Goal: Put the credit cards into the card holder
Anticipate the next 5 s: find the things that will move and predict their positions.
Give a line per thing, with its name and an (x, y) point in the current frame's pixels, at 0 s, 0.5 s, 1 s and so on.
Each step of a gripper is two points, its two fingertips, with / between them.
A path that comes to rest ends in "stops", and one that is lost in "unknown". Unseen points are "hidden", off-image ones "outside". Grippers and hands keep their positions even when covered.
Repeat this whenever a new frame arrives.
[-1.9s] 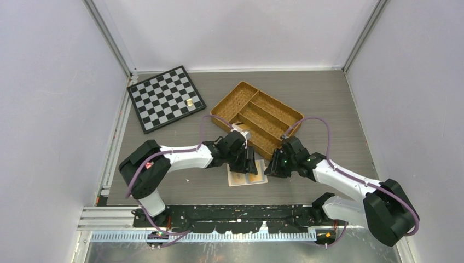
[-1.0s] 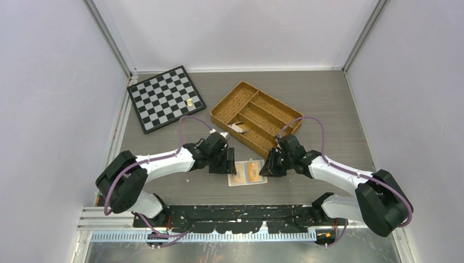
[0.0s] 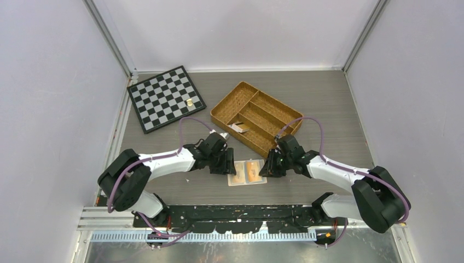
orange credit card: (254, 171) (249, 170) (244, 171) (239, 172) hidden hidden hidden hidden hidden hidden hidden
robot's left gripper: (226, 173)/(235, 173) (227, 173)/(236, 173) (228, 173)/(237, 173) (228, 173)/(237, 172) (216, 172)/(226, 171) (208, 136)/(221, 131) (208, 119)/(220, 114) stops
robot's right gripper: (260, 174)/(262, 175) (257, 172)/(258, 173) (252, 169)/(253, 170) (243, 170)/(245, 171) (234, 165)/(243, 165) (235, 132)/(251, 127) (230, 130)/(243, 121) (230, 134)/(241, 126) (230, 134)/(239, 127) (229, 131)/(235, 127) (235, 121)/(236, 121)

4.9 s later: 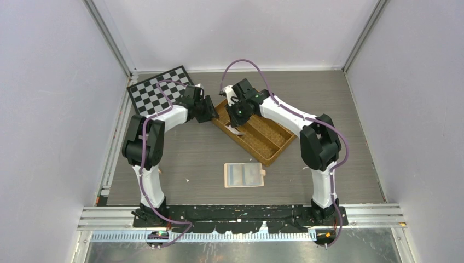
orange credit card: (238, 126) (246, 116) (248, 128) (244, 142) (241, 143) (248, 154) (250, 167) (246, 174) stops
robot's left gripper: (212, 119)/(219, 116) (205, 107)/(218, 104) (234, 134)/(240, 138) (240, 153)/(240, 153) (241, 141)/(241, 141) (232, 147)/(238, 148) (217, 171)/(227, 170) (218, 174)/(228, 174) (220, 174)/(229, 173) (224, 172)/(230, 172) (227, 171)/(230, 171)
robot's right gripper: (232, 126)/(233, 125) (248, 105)/(248, 105) (250, 134)/(250, 134) (245, 147)/(252, 142) (244, 147)/(248, 146) (248, 147)/(248, 147) (252, 173)/(252, 173) (247, 176)/(247, 176) stops

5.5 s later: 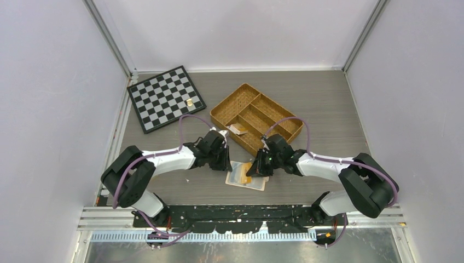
robot's left gripper: (228, 170)/(231, 170) (229, 169)/(230, 170) (229, 170)/(230, 170) (224, 174)/(224, 174) (225, 177)/(225, 177) (223, 179)/(224, 179) (227, 179)/(228, 179) (233, 178)/(234, 178) stops
robot's right gripper: (248, 174)/(248, 174) (250, 175)/(250, 175) (246, 173)/(248, 174) (247, 171)/(254, 174) (244, 174)/(250, 176) (248, 175)/(256, 177) (248, 177)/(258, 179) (241, 175)/(254, 176) (245, 172)/(258, 172) (243, 176)/(253, 177) (241, 177)/(249, 178)

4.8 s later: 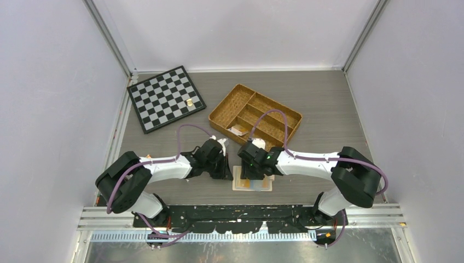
robot's left gripper: (232, 178)/(232, 178) (232, 178)/(232, 178) (228, 178)/(228, 178) (227, 178)/(227, 178) (226, 179)/(226, 179) (226, 179)/(226, 179) (227, 179)/(227, 179) (233, 177)/(233, 177) (221, 179)/(224, 179) (218, 170)/(227, 170) (228, 170)/(236, 171)
robot's right gripper: (242, 177)/(250, 178) (237, 174)/(245, 175) (260, 170)/(276, 171) (270, 177)/(281, 179) (273, 177)/(278, 178) (278, 176)/(278, 176) (272, 165)/(272, 165) (255, 164)/(255, 164) (241, 168)/(243, 168) (239, 157)/(251, 159) (255, 173)/(264, 178)

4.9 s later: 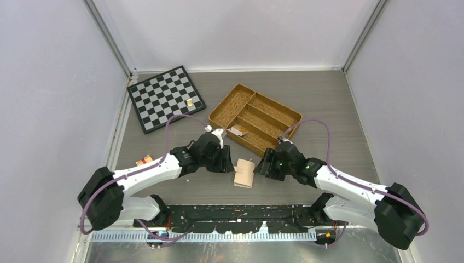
beige card holder: (244, 174) (244, 174) (244, 174) (250, 171) (267, 171) (257, 175) (244, 175) (238, 174) stops
robot's left gripper: (225, 168)/(234, 169) (229, 173)/(235, 174) (232, 175)/(235, 176) (226, 173)/(235, 174) (210, 163)/(221, 164) (203, 163)/(215, 165) (198, 172)/(210, 172) (204, 178)/(215, 178) (219, 173)/(229, 173) (225, 172)/(235, 172) (229, 172)/(235, 173)
robot's right gripper: (255, 171)/(265, 175) (249, 171)/(257, 176) (244, 170)/(249, 173) (250, 164)/(252, 165) (270, 169)/(274, 169) (254, 173)/(257, 172) (228, 169)/(241, 167) (240, 161)/(253, 159) (242, 165)/(253, 165) (243, 169)/(250, 169) (248, 170)/(249, 170)

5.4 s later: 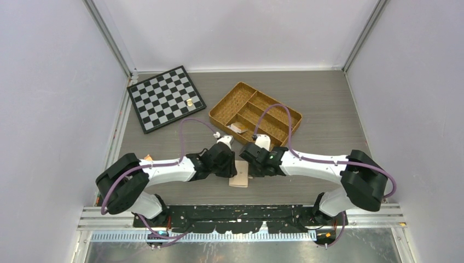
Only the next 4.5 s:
robot's right gripper: (252, 172)/(252, 172) (247, 171)/(253, 172) (250, 172)/(251, 172) (256, 172)/(256, 172) (257, 172)/(264, 173) (245, 169)/(255, 169) stops

